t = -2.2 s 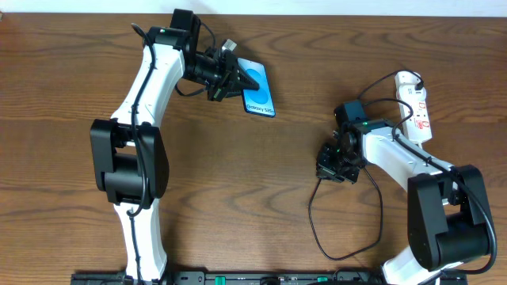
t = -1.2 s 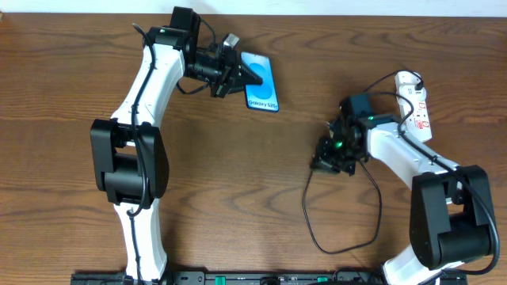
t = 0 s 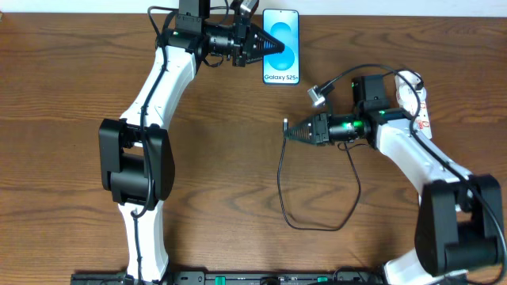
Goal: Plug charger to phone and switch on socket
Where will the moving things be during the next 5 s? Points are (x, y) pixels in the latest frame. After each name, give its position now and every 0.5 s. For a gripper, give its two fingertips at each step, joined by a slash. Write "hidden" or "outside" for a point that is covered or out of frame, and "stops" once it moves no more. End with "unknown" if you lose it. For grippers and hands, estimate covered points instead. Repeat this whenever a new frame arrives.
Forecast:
black charging cable: (356, 174) (344, 166) (340, 162) stops
robot's right gripper: (286, 133)/(286, 133) (281, 116)/(281, 116) (282, 109)/(282, 109) (286, 107)/(286, 107) stops

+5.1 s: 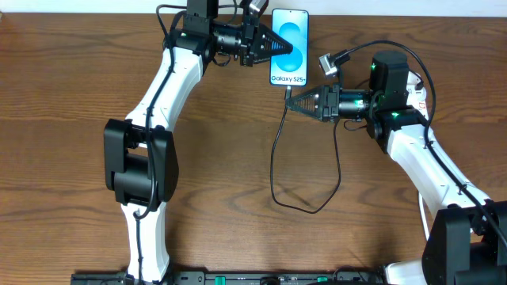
blue-screen smartphone: (289, 48) (289, 48) (289, 48) (289, 47) (288, 47) (288, 46) (287, 45) (284, 45) (280, 67) (275, 105) (276, 114)
black charging cable: (338, 161) (337, 160) (336, 160) (336, 160) (336, 160) (336, 160) (336, 159) (335, 159) (335, 163) (338, 169) (342, 172)
robot's left gripper: (292, 48)/(292, 48) (292, 48)/(292, 48) (292, 48)/(292, 48) (291, 48)/(292, 48) (291, 48)/(291, 48) (291, 48)/(291, 47) (291, 48)/(291, 47) (285, 45)/(286, 45) (276, 74)/(277, 74) (281, 111)/(281, 110) (276, 119)/(277, 119)
robot's right gripper: (288, 103)/(288, 103) (288, 103)/(288, 103) (285, 103)/(285, 103) (285, 102)/(285, 102) (287, 100)/(287, 100) (289, 99)/(289, 99) (289, 96)/(289, 96) (288, 88)/(293, 96) (287, 99)/(297, 111) (289, 107)/(302, 117) (291, 110)/(307, 121)

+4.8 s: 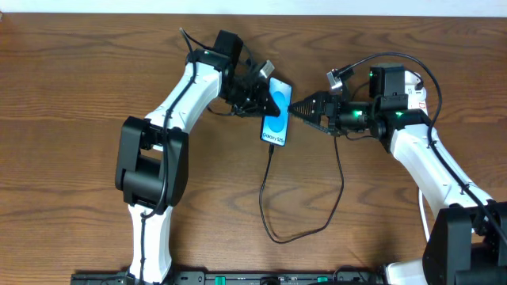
blue-screen smartphone: (276, 112) (276, 117) (276, 121) (275, 123) (274, 126) (274, 128) stops
robot's left gripper: (278, 113)/(279, 113) (276, 122)/(276, 122) (277, 125)/(278, 125) (276, 124)/(277, 124) (276, 129)/(277, 128) (271, 132)/(279, 130) (264, 131)/(282, 127) (252, 125)/(275, 123) (188, 89)/(223, 85) (177, 81)/(214, 77) (176, 81)/(214, 77)
robot's right gripper: (290, 109)/(304, 120) (291, 110)/(308, 121) (292, 110)/(309, 121) (292, 110)/(309, 121) (292, 110)/(309, 121) (292, 111)/(310, 122) (292, 112)/(310, 124) (295, 121)/(316, 135) (326, 133)/(361, 145) (403, 99)/(446, 117) (450, 64)/(491, 89)

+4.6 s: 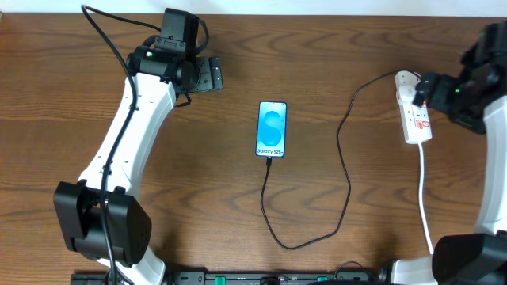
robot's right gripper: (419, 97)/(462, 117) (454, 66)/(491, 92) (447, 96)/(477, 122) (434, 104)/(459, 131) (430, 104)/(455, 131) (430, 105)/(453, 132) (428, 105)/(451, 132) (427, 104)/(449, 132) (426, 105)/(447, 133) (419, 107)/(440, 136) (443, 103)/(466, 136)

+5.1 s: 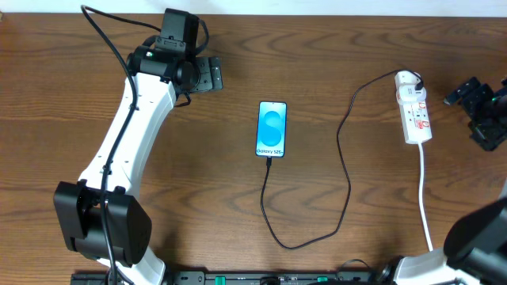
robot's right gripper: (447, 100)/(473, 134) (427, 133)/(462, 163) (422, 150)/(457, 180) (418, 150)/(453, 179) (381, 153)/(424, 170) (382, 158)/(427, 168) (372, 162)/(415, 165) (367, 158)/(410, 158) (360, 163)/(404, 161) stops

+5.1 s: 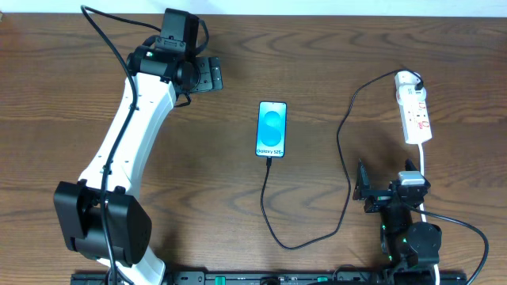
robot's left gripper: (176, 81)/(213, 77) (176, 81)/(213, 77) (174, 84)/(212, 80) (158, 108)/(198, 103) (137, 141)/(176, 132) (148, 146)/(187, 143) (151, 155)/(191, 160) (150, 155)/(191, 162) (142, 155)/(182, 159) (135, 162)/(175, 162) (135, 162)/(175, 162)

